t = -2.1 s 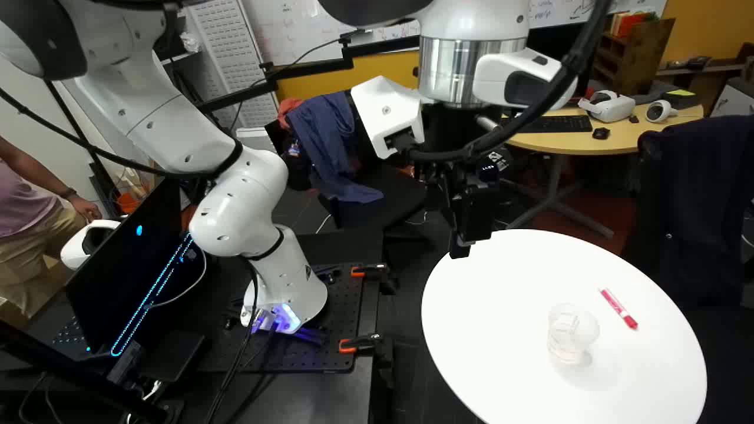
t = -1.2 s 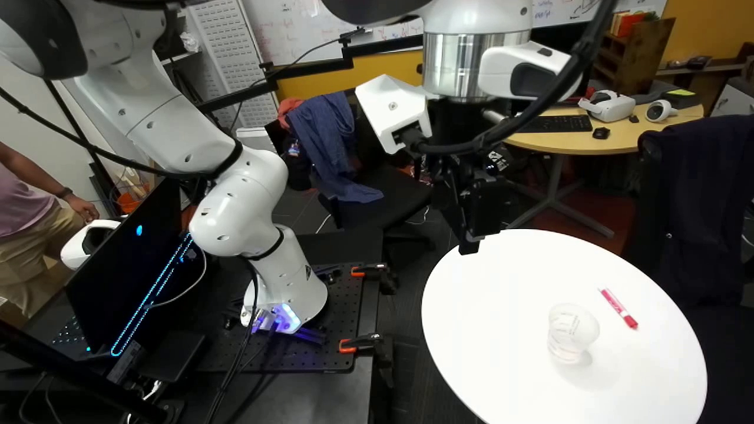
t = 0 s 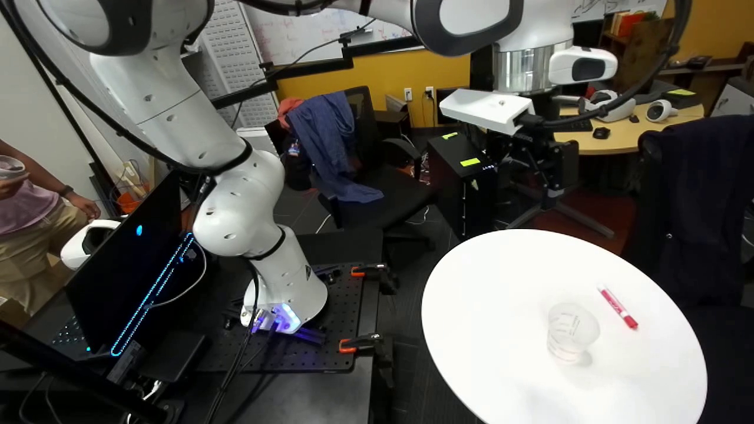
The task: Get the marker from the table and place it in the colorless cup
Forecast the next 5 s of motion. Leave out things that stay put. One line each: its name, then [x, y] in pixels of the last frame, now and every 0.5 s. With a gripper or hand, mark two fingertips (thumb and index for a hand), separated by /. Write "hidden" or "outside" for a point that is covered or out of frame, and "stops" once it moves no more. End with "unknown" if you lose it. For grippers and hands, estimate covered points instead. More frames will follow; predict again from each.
human hand on the left: [9, 168]/[26, 179] [27, 175]/[46, 183] [44, 186]/[63, 193] [55, 195]/[73, 202] [55, 198]/[72, 205] outside outside outside [0, 212]/[8, 220] [6, 216]/[17, 224] [13, 220]/[27, 228]
human hand on the right: [87, 219]/[100, 218] [87, 218]/[99, 217] [84, 213]/[97, 212] [83, 206]/[95, 206] [84, 204]/[95, 203] [89, 210]/[102, 211] stops
gripper: [549, 207]/[507, 187] [576, 203]/[530, 187] [602, 202]/[549, 191] [615, 219]/[562, 207] [629, 249]/[576, 234] [634, 252]/[581, 237] [647, 266]/[591, 251] [671, 268]/[611, 263] [668, 248]/[613, 252] [662, 263]/[611, 268] [665, 283]/[614, 287]

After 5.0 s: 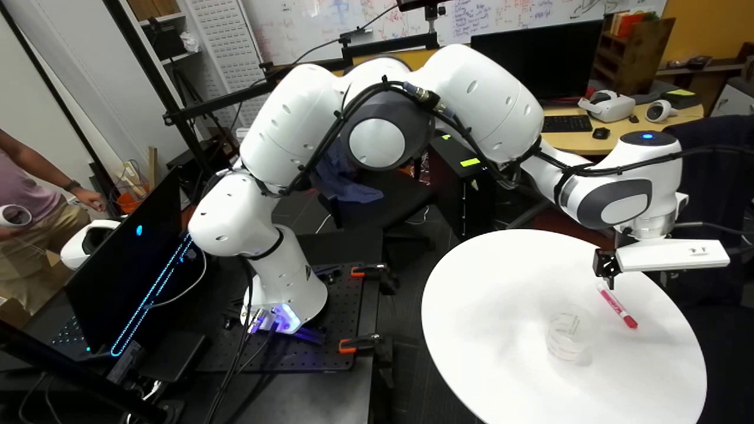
human hand on the left: [13, 220]/[27, 228] [21, 224]/[36, 231] [24, 226]/[40, 233] [26, 228]/[41, 236] [30, 230]/[45, 238] [36, 231]/[50, 238] [40, 231]/[54, 238] [42, 231]/[57, 239] [42, 232]/[57, 239] [42, 232]/[56, 239] [36, 226]/[50, 234]
gripper: [665, 283]/[614, 287] [653, 284]/[606, 285] [650, 291]/[605, 291] [647, 296]/[603, 295] [644, 301]/[601, 300] [641, 303]/[599, 302] [640, 305]/[598, 303] [637, 305]/[596, 303] [632, 307]/[594, 304] [625, 310]/[603, 308] [620, 310]/[611, 309]

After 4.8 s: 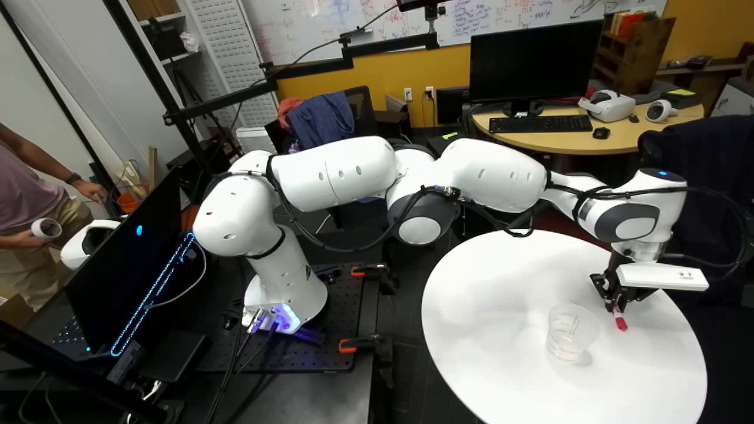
red and white marker: [616, 309] [625, 305] [648, 293] [675, 285] [694, 277] [694, 265] [650, 254] [609, 252] [570, 260] [560, 274] [554, 288]
human hand on the left: [41, 232]/[55, 239] [27, 218]/[42, 227] [7, 208]/[21, 217] outside outside outside outside outside outside outside outside
gripper: [620, 310]/[610, 309] [627, 306]/[618, 306] [651, 293]/[641, 293] [683, 285]/[671, 285] [701, 278]/[688, 278] [710, 270]/[695, 269] [660, 256]/[647, 255] [618, 255]/[607, 255] [575, 263]/[564, 262] [558, 280]/[548, 279] [561, 293]/[550, 292]

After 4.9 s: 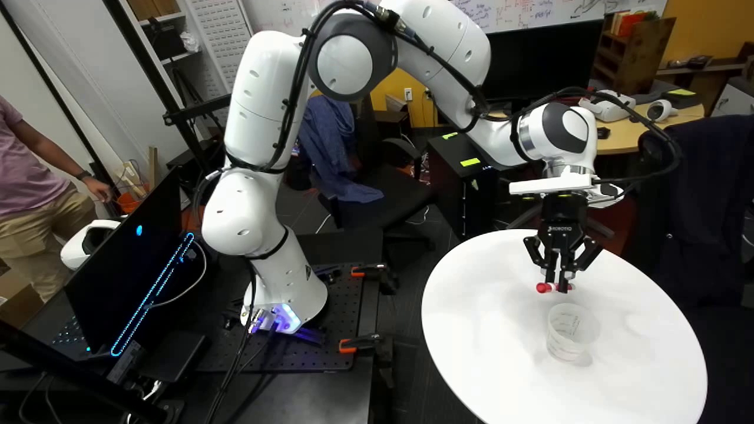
red and white marker: [555, 287] [552, 293] [556, 297] [563, 302] [571, 308] [578, 310] [580, 315] [576, 329] [578, 335] stops
gripper: [562, 292]/[551, 290] [558, 299]/[548, 297] [562, 302]/[551, 299] [570, 308]/[559, 305] [577, 316]/[566, 312] [583, 318]/[572, 314] [582, 320]/[571, 316] [594, 322]/[559, 309] [606, 316]/[556, 297] [622, 305]/[565, 290] [630, 284]/[575, 273]

